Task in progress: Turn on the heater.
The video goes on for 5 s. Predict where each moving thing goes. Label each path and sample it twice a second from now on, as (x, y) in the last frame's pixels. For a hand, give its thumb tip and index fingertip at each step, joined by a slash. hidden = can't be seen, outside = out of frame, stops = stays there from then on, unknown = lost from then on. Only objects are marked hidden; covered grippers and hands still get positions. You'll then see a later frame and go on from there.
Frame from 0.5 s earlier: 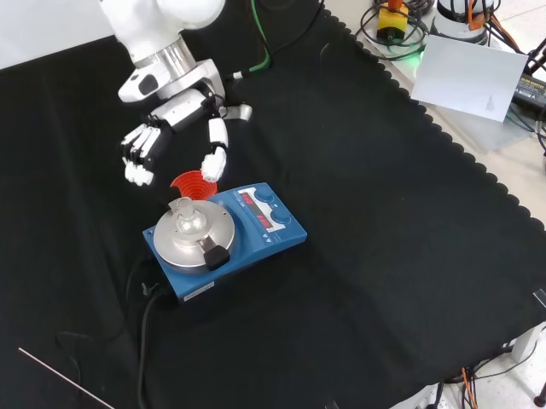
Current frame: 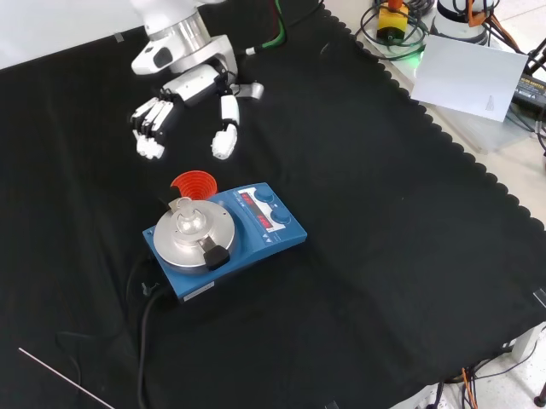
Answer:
white robot hand: (220, 154)/(156, 154) (236, 143)/(183, 148) (252, 132)/(209, 143) (268, 125)/(234, 140) (282, 131)/(252, 150) (292, 139)/(264, 160) (300, 147)/(274, 172) (308, 156)/(281, 186) (310, 161)/(282, 195) (312, 167)/(283, 204) (311, 170)/(282, 208)

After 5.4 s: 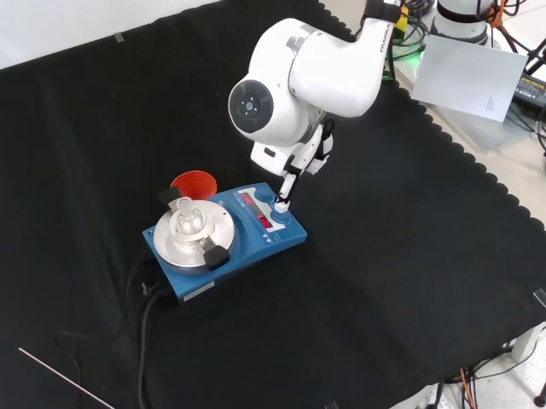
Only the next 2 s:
white robot hand: (311, 170)/(282, 209) (311, 171)/(281, 210) (309, 173)/(278, 211) (309, 174)/(277, 212) (305, 162)/(274, 199)

